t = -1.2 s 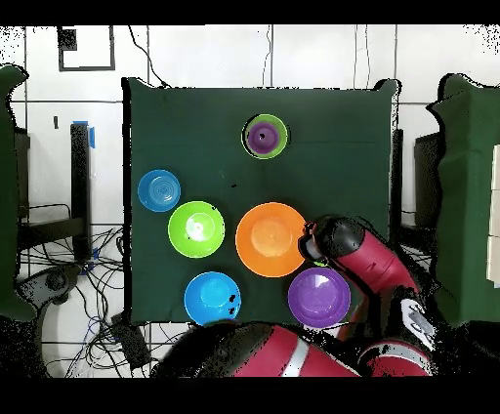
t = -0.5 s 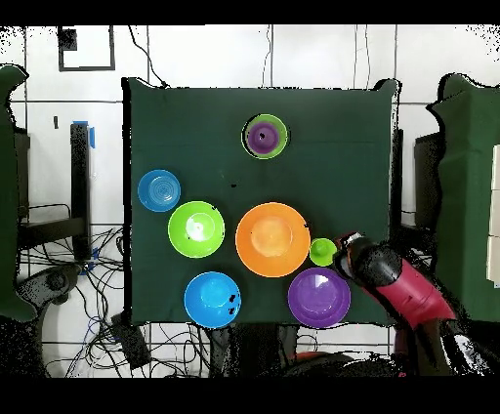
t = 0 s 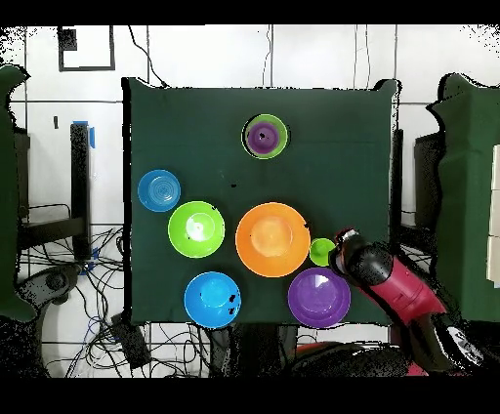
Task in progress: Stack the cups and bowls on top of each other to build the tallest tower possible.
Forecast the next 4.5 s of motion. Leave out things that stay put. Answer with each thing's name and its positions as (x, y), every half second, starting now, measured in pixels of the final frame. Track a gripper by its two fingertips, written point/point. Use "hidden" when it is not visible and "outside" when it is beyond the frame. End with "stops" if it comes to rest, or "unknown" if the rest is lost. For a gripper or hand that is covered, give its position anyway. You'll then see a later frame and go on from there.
gripper: (347, 235)/(355, 248) (342, 233)/(350, 246) (341, 231)/(349, 244) (333, 240)/(340, 252) (327, 243)/(334, 255) (326, 242)/(333, 255) (325, 240)/(332, 253) (325, 235)/(332, 248) stops

